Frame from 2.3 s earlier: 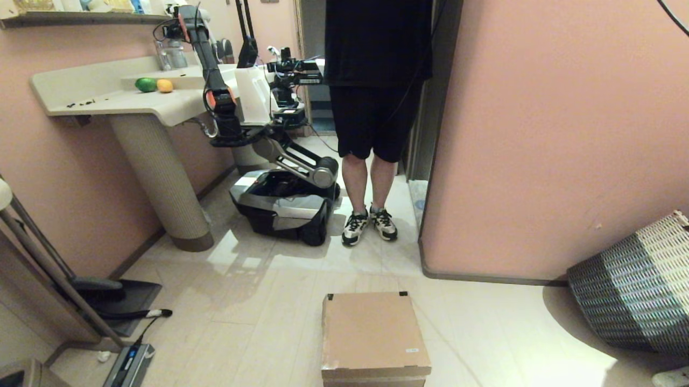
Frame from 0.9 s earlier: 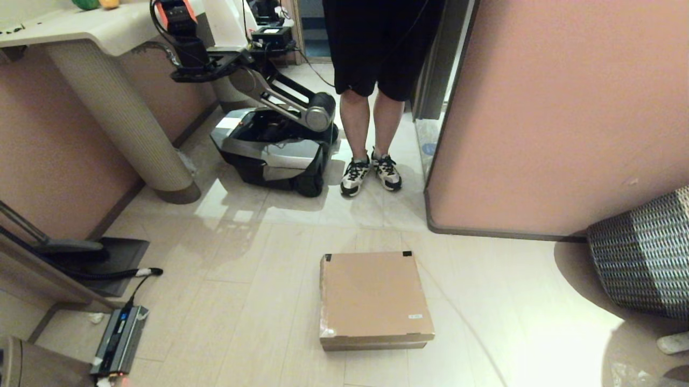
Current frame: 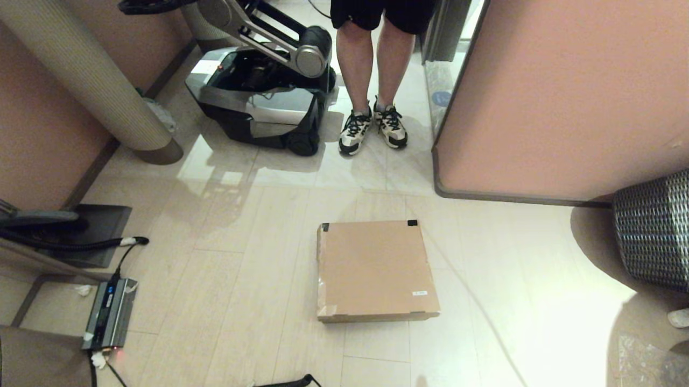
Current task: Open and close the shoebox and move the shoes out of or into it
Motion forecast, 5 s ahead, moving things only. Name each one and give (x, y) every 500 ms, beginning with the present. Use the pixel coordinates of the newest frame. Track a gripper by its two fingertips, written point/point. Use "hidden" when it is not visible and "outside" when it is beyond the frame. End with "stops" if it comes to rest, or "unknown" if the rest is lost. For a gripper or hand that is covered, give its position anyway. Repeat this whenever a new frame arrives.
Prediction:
brown cardboard shoebox with hinged lid: (375, 272) (376, 258) (377, 243) (379, 233) stops
robot's left gripper: outside outside outside outside outside (19, 306)/(20, 306) (204, 241)/(205, 240) (249, 261)/(250, 261) (265, 273)/(266, 273) (274, 257)/(276, 257) (288, 249)/(289, 249)
robot's right gripper: outside outside outside outside outside outside (550, 251)/(551, 252) (488, 265)/(489, 265) (469, 283)/(470, 283) (464, 272)/(465, 272) (452, 264)/(453, 264)

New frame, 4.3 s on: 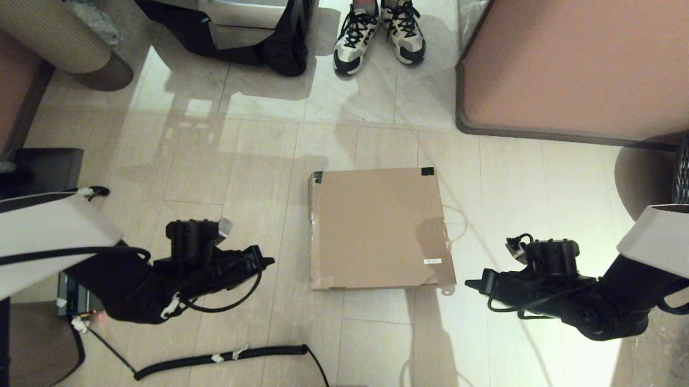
brown cardboard shoebox with hinged lid: (380, 230) (380, 230) (380, 230) (381, 230) (384, 229) (384, 228) (384, 227) (383, 224) (379, 219) (373, 214) (367, 204)
white sneaker: hidden hidden hidden hidden hidden hidden (406, 231) (405, 230) (402, 225) (396, 221) (393, 219)
robot's left gripper: (268, 267)/(269, 266) (281, 253)/(282, 252) (299, 250)/(299, 250) (312, 261)/(313, 261) (316, 259)/(317, 258) (311, 249)/(312, 249) (295, 234)/(297, 233) (280, 223)/(281, 222) (280, 221)/(281, 220) (262, 209)/(263, 208) (254, 187)/(255, 186)
robot's right gripper: (467, 283)/(468, 283) (458, 264)/(459, 264) (448, 266)/(449, 266) (445, 269)/(445, 270) (443, 267)/(444, 268) (450, 262)/(451, 262) (455, 245)/(456, 246) (455, 224)/(456, 225) (453, 192)/(453, 193) (447, 172)/(448, 174) (440, 157)/(440, 158)

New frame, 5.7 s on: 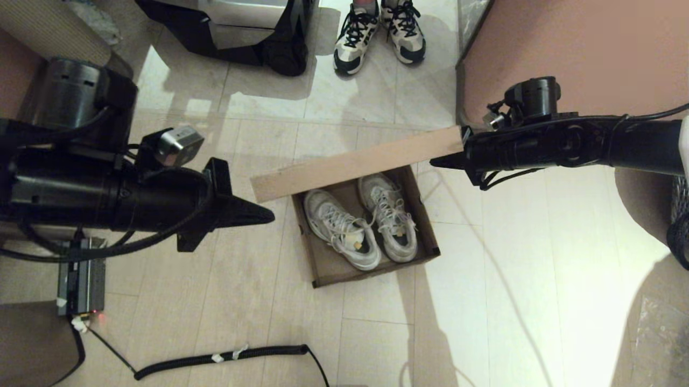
brown cardboard shoebox with hinged lid: (362, 204) (361, 203) (361, 202) (357, 195) (352, 186) (351, 180) (353, 176) (357, 165) (359, 157) (360, 156) (358, 162)
white sneaker: (341, 229) (341, 229) (341, 229) (336, 215) (333, 197) (334, 189) stops
white sneaker: (388, 217) (388, 217) (388, 217) (383, 211) (381, 203) stops
robot's left gripper: (267, 219)/(269, 218) (272, 276)/(273, 275) (284, 226)/(285, 225) (277, 196)/(278, 195) (280, 172)/(281, 171) (284, 159)/(285, 158) (289, 145)/(290, 144) (290, 116)/(291, 115) (297, 92)/(298, 91) (313, 88)/(314, 88) (327, 108)/(328, 108)
robot's right gripper: (430, 158)/(430, 159) (429, 159)/(430, 160) (430, 159)/(431, 160) (431, 159)/(432, 160) (439, 155)/(440, 157) (444, 156)/(444, 157) (447, 155)/(448, 157) (452, 157)/(453, 158) (458, 160)/(458, 161) (466, 158)/(467, 159) (464, 172)/(465, 173)

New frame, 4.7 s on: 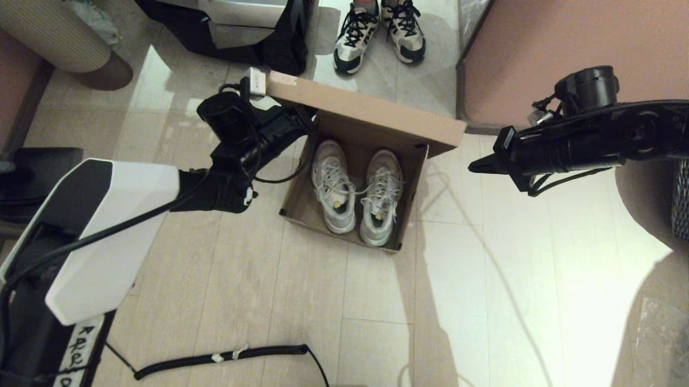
brown cardboard shoebox with hinged lid: (358, 161) (358, 162) (360, 152) (360, 137) (362, 123) (360, 134) (358, 143) stops
robot's left gripper: (323, 104)/(324, 104) (327, 108)/(328, 108) (327, 108)/(328, 108) (322, 93)/(323, 93) (317, 94)/(318, 94) (316, 103)/(317, 102) (287, 149)/(288, 148) (298, 189)/(299, 189) (298, 207)/(299, 207) (305, 218)/(306, 218) (307, 225)/(308, 225)
robot's right gripper: (469, 164)/(470, 165) (445, 170)/(446, 172) (434, 132)/(435, 134) (432, 106)/(433, 107) (439, 107)/(439, 108) (438, 94)/(438, 96) (419, 142)/(420, 143) (401, 197)/(402, 197) (403, 231)/(404, 231) (398, 244)/(399, 244) (396, 248)/(397, 249)

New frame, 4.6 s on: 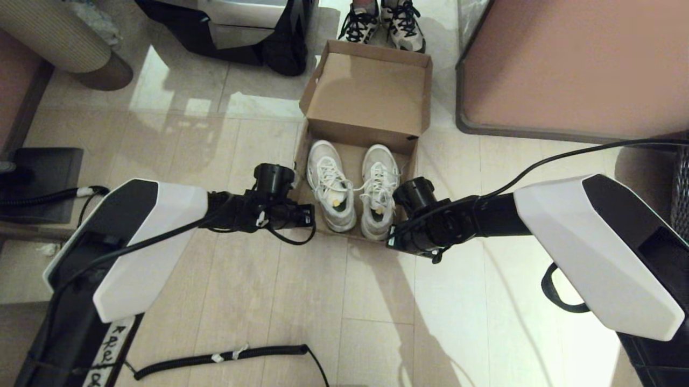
brown cardboard shoebox with hinged lid: (358, 143) (357, 145) (355, 146) (355, 148) (354, 154) (353, 156) (352, 159) (356, 169) (367, 183) (375, 191) (375, 191)
white sneaker: (332, 186) (331, 190) (331, 193) (331, 193) (330, 194) (329, 196) (329, 198) (333, 208) (343, 223) (351, 232) (351, 232)
white sneaker: (379, 192) (378, 194) (378, 196) (378, 196) (378, 196) (377, 197) (377, 200) (382, 209) (393, 223) (401, 231) (401, 231)
robot's left gripper: (306, 219)/(307, 219) (308, 228)/(309, 228) (318, 240)/(319, 240) (318, 242)/(319, 242) (313, 240)/(314, 240) (313, 241)/(315, 241) (312, 241)/(313, 241) (307, 251)/(308, 251) (327, 265)/(328, 265) (337, 265)/(338, 265) (308, 258)/(310, 258)
robot's right gripper: (397, 244)/(398, 244) (398, 252)/(399, 252) (401, 247)/(403, 248) (396, 245)/(397, 246) (395, 256)/(396, 257) (389, 237)/(391, 237) (390, 239)/(392, 240) (401, 256)/(403, 257) (421, 275)/(422, 275) (432, 275)/(434, 275) (411, 256)/(412, 256)

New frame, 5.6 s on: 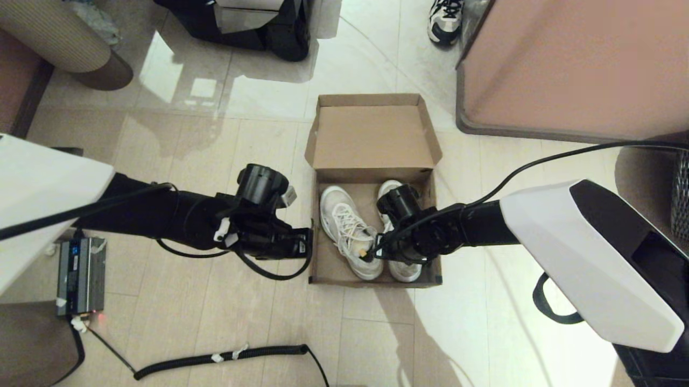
white sneaker: (351, 232) (351, 232) (351, 232) (351, 232) (353, 232) (356, 231) (358, 231) (368, 217) (400, 194) (454, 189) (476, 205)
white sneaker: (401, 231) (401, 231) (401, 231) (401, 231) (401, 231) (402, 231) (403, 231) (415, 219) (453, 200) (510, 199) (531, 216)
robot's left gripper: (303, 253)/(305, 253) (301, 252)/(302, 252) (295, 256)/(296, 256) (294, 257)/(295, 257) (294, 253)/(295, 253) (294, 253)/(295, 253) (294, 251)/(296, 251) (296, 249)/(297, 249) (292, 251)/(293, 251) (281, 241)/(283, 241) (263, 233)/(265, 232)
robot's right gripper: (387, 251)/(388, 251) (377, 247)/(399, 251) (368, 246)/(400, 251) (371, 250)/(400, 255) (379, 258)/(389, 259) (380, 250)/(390, 251) (381, 238)/(391, 239) (391, 221)/(402, 222) (428, 192)/(440, 194) (495, 196)/(507, 199) (511, 217)/(522, 221)

